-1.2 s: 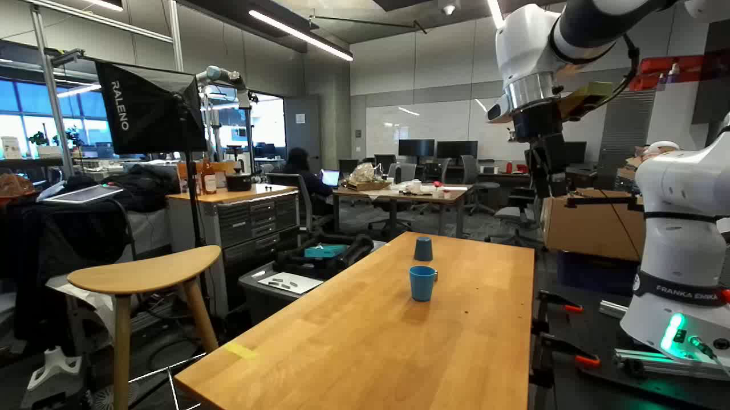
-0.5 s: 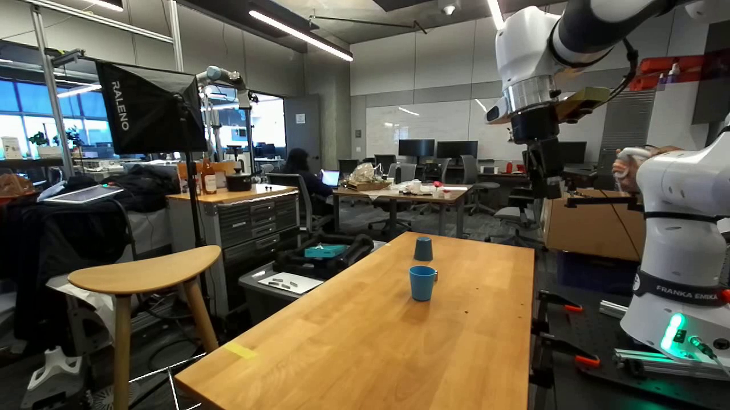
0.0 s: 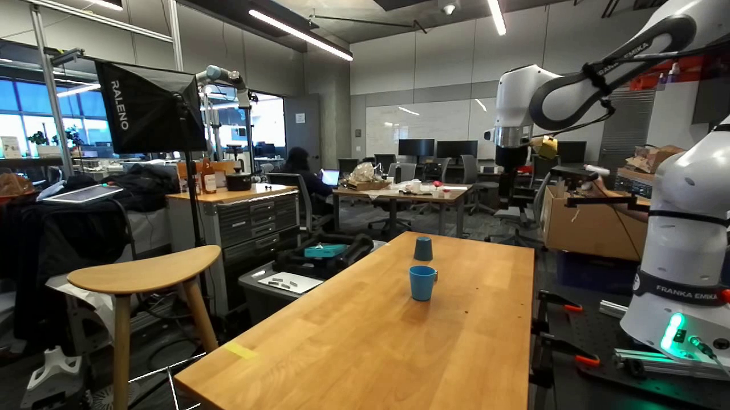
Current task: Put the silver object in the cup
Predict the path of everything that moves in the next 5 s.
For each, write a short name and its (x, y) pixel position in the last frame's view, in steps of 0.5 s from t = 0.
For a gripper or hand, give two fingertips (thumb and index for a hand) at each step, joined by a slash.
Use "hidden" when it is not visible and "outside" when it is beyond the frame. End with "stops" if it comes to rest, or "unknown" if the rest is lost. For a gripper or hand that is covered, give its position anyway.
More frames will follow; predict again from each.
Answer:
small silver object: (436, 276) (436, 276) (436, 276) (436, 276) (436, 276) (436, 276) (436, 276) (437, 276) (429, 261) (423, 245) (425, 257)
human hand: outside (602, 188)/(593, 194) (585, 197)/(576, 204) (572, 194)/(564, 202) (567, 194)/(559, 202) (564, 198)/(556, 205) (576, 191)/(567, 198) (595, 178)/(585, 186) (608, 164)/(596, 171) (594, 178)/(582, 184) (584, 179)/(573, 187)
gripper: (508, 198)/(504, 209) (510, 203)/(502, 215) (498, 230)/(485, 239) (473, 248)/(458, 255) (452, 264)/(433, 267) (449, 269)/(430, 273) (444, 277)/(431, 280) (440, 274)/(435, 276) (431, 264)/(425, 265) (425, 245)/(420, 244) (432, 261)/(426, 260)

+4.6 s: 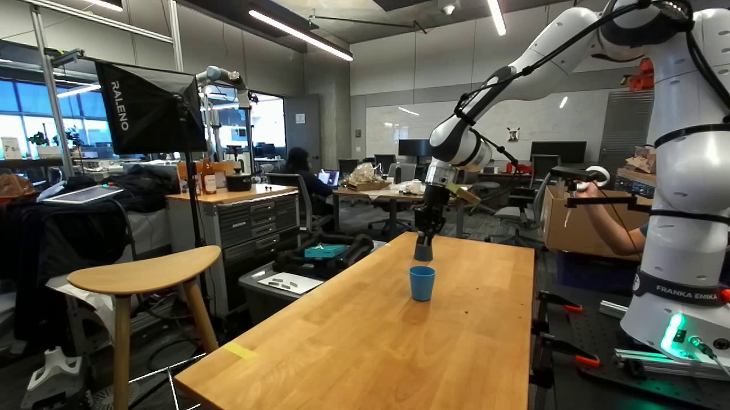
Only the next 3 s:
small silver object: (422, 243) (426, 261) (420, 257) (420, 258) (423, 267) hidden hidden
human hand: (590, 182)/(577, 189) (583, 178)/(571, 186) (585, 168)/(573, 174) (586, 177)/(575, 185) (582, 181)/(571, 189) (583, 174)/(572, 181) (586, 166)/(575, 172)
gripper: (426, 246)/(421, 245) (431, 264)/(425, 262) (420, 261)/(414, 260) (420, 261)/(414, 258) (427, 268)/(420, 265) (432, 273)/(421, 269) (424, 269)/(420, 268)

